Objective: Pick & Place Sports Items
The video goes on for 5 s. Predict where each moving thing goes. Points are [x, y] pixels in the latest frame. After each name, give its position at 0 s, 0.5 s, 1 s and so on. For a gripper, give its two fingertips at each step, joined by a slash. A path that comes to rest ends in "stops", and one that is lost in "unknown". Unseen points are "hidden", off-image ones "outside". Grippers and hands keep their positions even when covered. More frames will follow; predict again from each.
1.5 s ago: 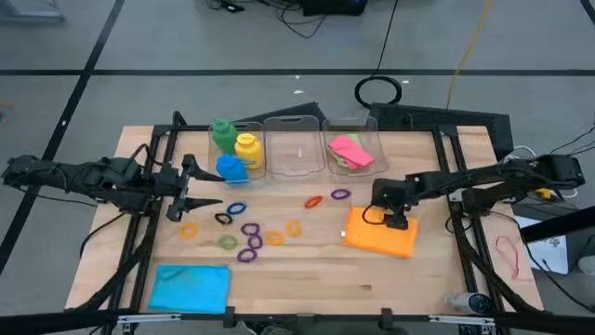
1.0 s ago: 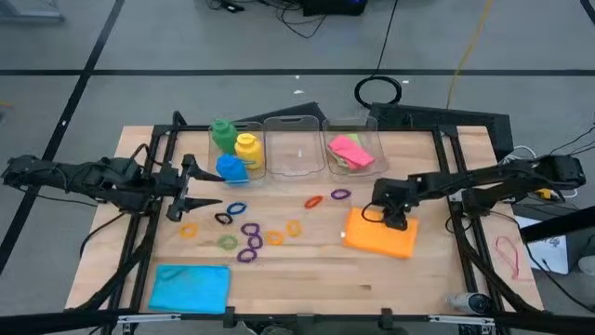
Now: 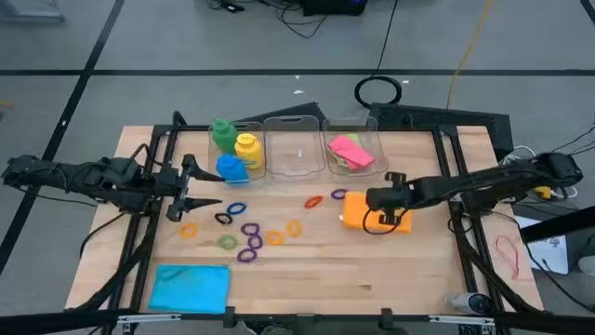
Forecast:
orange cloth: [377, 212] [371, 214] [365, 216] [361, 219] [360, 224] [360, 229] stops
right gripper: [379, 204]/[379, 207] [374, 203]/[374, 207] [369, 202]/[369, 206] [365, 204]/[365, 207] [365, 213]/[366, 216] [366, 222]/[367, 225] [365, 228]/[368, 233] [359, 223]/[365, 236] [371, 215]/[377, 231] [379, 214]/[386, 228] [377, 219]/[384, 230]

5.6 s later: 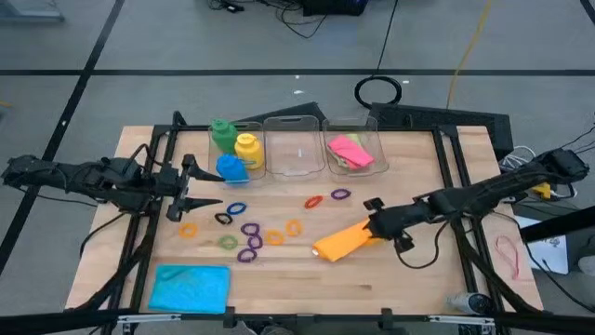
orange cloth: [350, 239] [350, 240] [350, 241] [351, 244] [348, 241] [330, 226] [332, 175] [343, 143] [346, 144] stops
right gripper: [364, 227]/[370, 237] [356, 229]/[364, 239] [349, 231]/[359, 241] [350, 237]/[357, 243] [347, 237]/[349, 240] [339, 218]/[340, 222] [342, 175]/[342, 178] [348, 142]/[348, 145] [348, 141]/[349, 144] [348, 143]/[349, 148] [349, 141]/[350, 151]

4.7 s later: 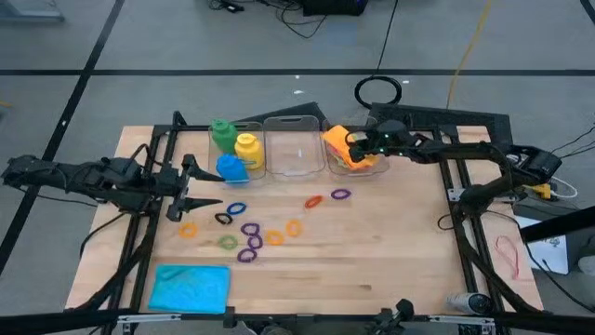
blue cloth: [190, 288] [190, 288] [190, 288] [190, 288] [190, 288] [190, 288] [190, 288] [190, 288] [191, 288] [203, 284] [245, 264]
orange hair tie: [294, 228] [294, 228] [294, 228] [294, 228] [294, 228] [294, 228] [294, 228] [294, 228] [294, 228] [296, 226] [305, 216]
orange hair tie: [274, 237] [274, 237] [274, 237] [274, 237] [274, 237] [274, 237] [274, 237] [274, 237] [274, 237] [276, 235] [283, 224]
left gripper: [225, 180]/[223, 201] [225, 180]/[223, 201] [225, 180]/[223, 201] [225, 179]/[223, 200] [223, 175]/[221, 196] [222, 170]/[219, 192] [248, 210]/[241, 223] [242, 260]/[232, 270] [213, 291]/[206, 301] [220, 292]/[218, 295] [263, 270]/[261, 273]
right gripper: [349, 143]/[350, 148] [350, 140]/[351, 154] [355, 152]/[354, 166] [360, 166]/[357, 180] [363, 187]/[363, 198] [365, 208]/[368, 216] [366, 209]/[369, 216] [367, 212]/[370, 219] [368, 214]/[371, 221] [370, 218]/[373, 225] [362, 217]/[365, 222]

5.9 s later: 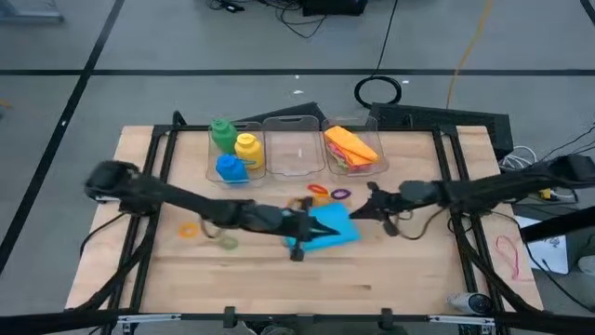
blue cloth: [320, 228] [320, 228] [341, 232] [372, 239] [373, 239] [373, 239] [379, 239] [387, 236] [385, 228] [382, 221] [381, 216]
purple hair tie: hidden hidden [308, 222] [336, 233] [336, 233] [336, 233] [343, 232] [350, 229] [345, 223] [341, 218] [338, 214]
left gripper: [339, 232]/[338, 234] [304, 212]/[304, 214] [284, 199]/[283, 201] stops
right gripper: [350, 215]/[350, 218] [344, 218]/[345, 223] [353, 223]/[355, 228] [380, 222]/[381, 229] [389, 215]/[390, 227] [387, 217]/[388, 229] [393, 222]/[394, 229] [399, 225]/[400, 228] [392, 223]/[393, 227] [384, 221]/[385, 225] [376, 221]/[378, 226]

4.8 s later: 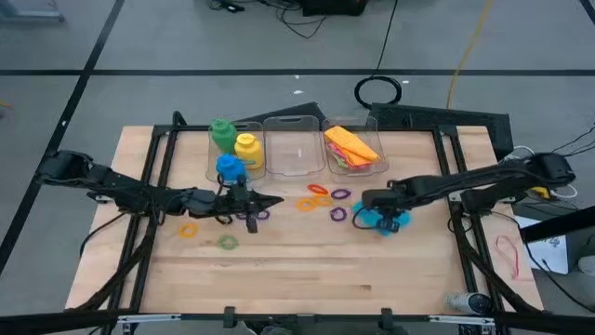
right gripper: [379, 221]/[380, 224] [379, 218]/[381, 226] [386, 212]/[388, 225] [395, 211]/[397, 225] [402, 212]/[403, 225] [395, 217]/[397, 231] [385, 215]/[389, 229] [384, 206]/[386, 220] [385, 203]/[385, 217] [383, 205]/[383, 218] [381, 209]/[382, 216]

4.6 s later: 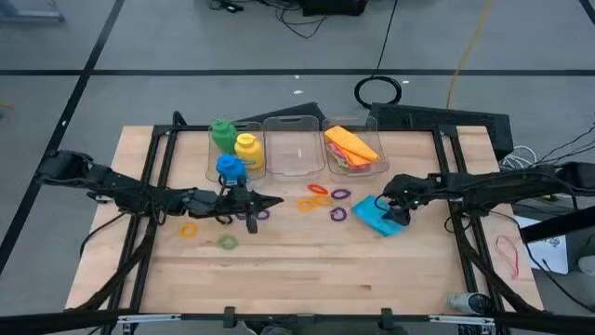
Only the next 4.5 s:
blue cloth: [380, 215] [378, 214] [363, 211] [342, 186] [351, 140] stops
right gripper: [383, 206]/[383, 219] [380, 210]/[381, 215] [368, 208]/[369, 211] [350, 184]/[350, 187] [356, 141]/[356, 143] [355, 144]/[355, 146] [356, 144]/[356, 146] [357, 139]/[351, 148] [357, 137]/[348, 151] [356, 137]/[346, 154]

